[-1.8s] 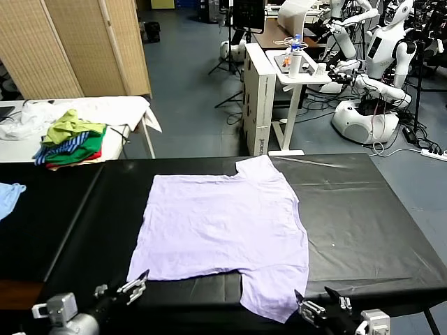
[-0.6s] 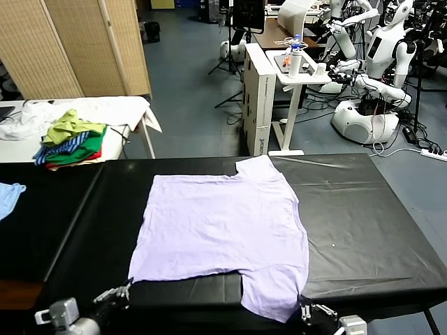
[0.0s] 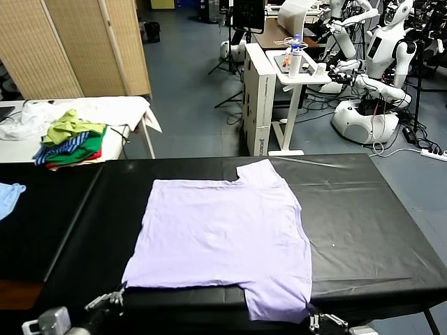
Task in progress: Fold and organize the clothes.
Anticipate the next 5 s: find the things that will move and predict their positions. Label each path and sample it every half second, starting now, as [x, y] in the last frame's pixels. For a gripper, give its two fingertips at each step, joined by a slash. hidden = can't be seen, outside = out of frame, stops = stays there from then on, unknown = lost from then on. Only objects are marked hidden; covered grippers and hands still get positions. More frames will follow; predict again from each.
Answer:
lavender t-shirt: [229, 239] [226, 241] [225, 223] [225, 218] [225, 218] [225, 218] [224, 219] [221, 225] [217, 239] stops
robot's left gripper: [125, 283]/[128, 282] [126, 268]/[129, 267] [132, 240]/[134, 240] [137, 232]/[140, 232] [126, 238]/[147, 232] [125, 253]/[151, 245] [132, 253]/[144, 249] [125, 261]/[128, 260] [118, 278]/[121, 278] [100, 286]/[133, 279] [126, 233]/[152, 226]
robot's right gripper: [308, 300]/[305, 300] [303, 255]/[300, 255] [297, 221]/[294, 221] [292, 216]/[289, 216] [308, 229]/[281, 234] [317, 247]/[292, 250] [304, 249]/[301, 250] [306, 261]/[304, 261] [310, 275]/[298, 277] [323, 265]/[292, 271] [316, 203]/[290, 207]

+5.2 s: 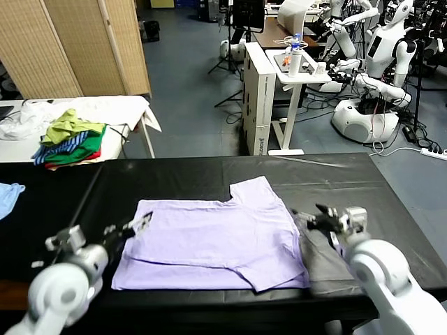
lavender t-shirt: [216, 242] [216, 242] [216, 242] [216, 242] [216, 242] [215, 242] [214, 245] [210, 250] [210, 258] [209, 261] [208, 264]
robot's left gripper: [132, 214]/[156, 207] [140, 199]/[162, 194] [134, 202]/[156, 197] [140, 203]/[151, 200] [145, 202]/[147, 201] [139, 200]/[142, 200] [138, 210]/[140, 209] [126, 219]/[128, 218] [121, 236]/[124, 236] [118, 249]/[121, 249] [106, 262]/[125, 258]
robot's right gripper: [309, 190]/[284, 193] [289, 182]/[267, 186] [282, 185]/[262, 188] [273, 188]/[268, 189] [271, 183]/[269, 184] [280, 182]/[278, 182] [288, 191]/[286, 191] [291, 213]/[289, 214] [289, 239]/[287, 240] [289, 246]/[286, 247] [298, 240]/[276, 249]

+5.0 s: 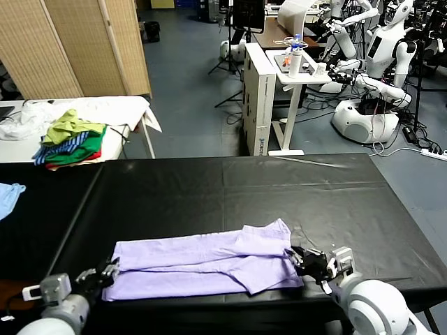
lavender t-shirt: [208, 264] [208, 264] [208, 263] [208, 261] [208, 260] [208, 259] [208, 259] [208, 259] [208, 259] [208, 259] [201, 258]
robot's left gripper: [106, 262]/[125, 258] [104, 238]/[132, 231] [110, 242]/[137, 235] [125, 243]/[127, 242] [129, 234]/[131, 234] [128, 235]/[130, 235] [128, 237]/[131, 236] [127, 236]/[130, 236] [109, 237]/[136, 231] [106, 261]/[133, 253] [116, 262]/[137, 256]
robot's right gripper: [298, 240]/[276, 249] [301, 220]/[276, 224] [290, 217]/[270, 220] [285, 217]/[281, 217] [292, 218]/[290, 218] [291, 218]/[277, 219] [288, 221]/[278, 222] [287, 218]/[280, 219] [305, 215]/[279, 218] [312, 215]/[285, 218] [311, 215]/[285, 218]

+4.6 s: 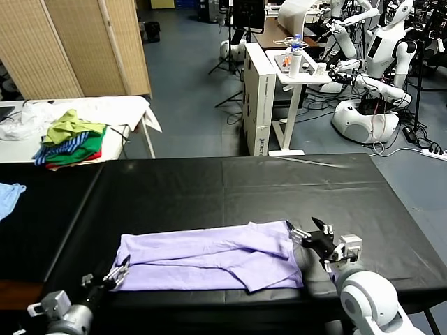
lavender t-shirt: [208, 259] [200, 257] [191, 256] [169, 254] [159, 252] [176, 251] [184, 250] stops
robot's left gripper: [107, 262]/[134, 255] [119, 260]/[135, 256] [118, 253]/[122, 252] [68, 241]/[73, 241] [95, 237]/[99, 237] [155, 228]/[158, 228] [191, 230]/[194, 230] [202, 233]/[205, 233] [207, 234]/[212, 234] [198, 228]/[222, 225] [163, 224]/[190, 223]
robot's right gripper: [312, 215]/[286, 218] [311, 215]/[284, 218] [312, 215]/[286, 217] [311, 215]/[285, 217] [314, 218]/[287, 220] [317, 222]/[290, 224] [317, 225]/[290, 226] [315, 226]/[288, 228] [310, 224]/[283, 228] [281, 223]/[255, 230] [242, 227]/[217, 238]

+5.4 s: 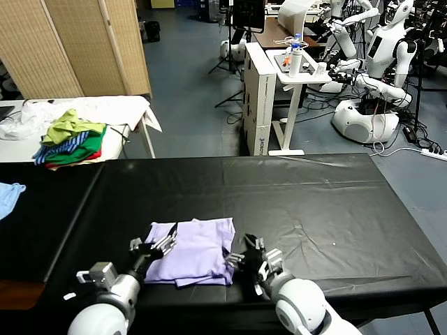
lavender t-shirt: [186, 253] [187, 253] [187, 253] [182, 251] [157, 244] [131, 237] [100, 229] [135, 232] [166, 236] [179, 238] [183, 237]
robot's left gripper: [154, 226]/[180, 223] [141, 230]/[166, 225] [138, 244]/[162, 237] [149, 246]/[158, 243] [138, 235]/[142, 234] [90, 214]/[94, 215] [68, 201]/[73, 201] [159, 222]/[163, 222] [202, 223]/[205, 223] [197, 218]/[223, 219] [168, 210]/[196, 211]
robot's right gripper: [246, 232]/[222, 244] [256, 220]/[231, 229] [271, 215]/[245, 222] [273, 215]/[246, 222] [275, 214]/[249, 221] [275, 215]/[249, 221] [274, 218]/[248, 223] [274, 220]/[247, 226] [272, 222]/[246, 228] [251, 226]/[227, 231] [227, 232]/[209, 235]

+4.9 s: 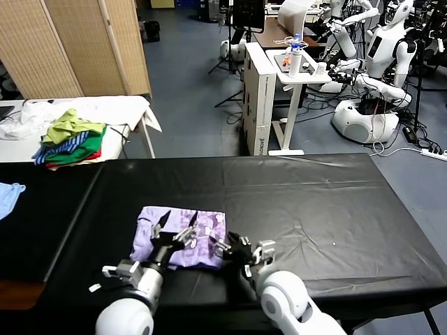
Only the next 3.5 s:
lavender t-shirt: [179, 238] [198, 234] [211, 233] stops
robot's left gripper: [174, 211]/[202, 212] [148, 209]/[177, 209] [138, 214]/[167, 213] [135, 218]/[165, 217] [119, 231]/[151, 231] [109, 269]/[145, 268] [107, 290]/[143, 288] [109, 290]/[145, 289]
robot's right gripper: [231, 230]/[207, 235] [226, 231]/[224, 231] [253, 225]/[247, 227] [276, 214]/[251, 223] [312, 212]/[282, 219] [334, 258]/[300, 263] [337, 282]/[302, 286] [337, 283]/[302, 288]

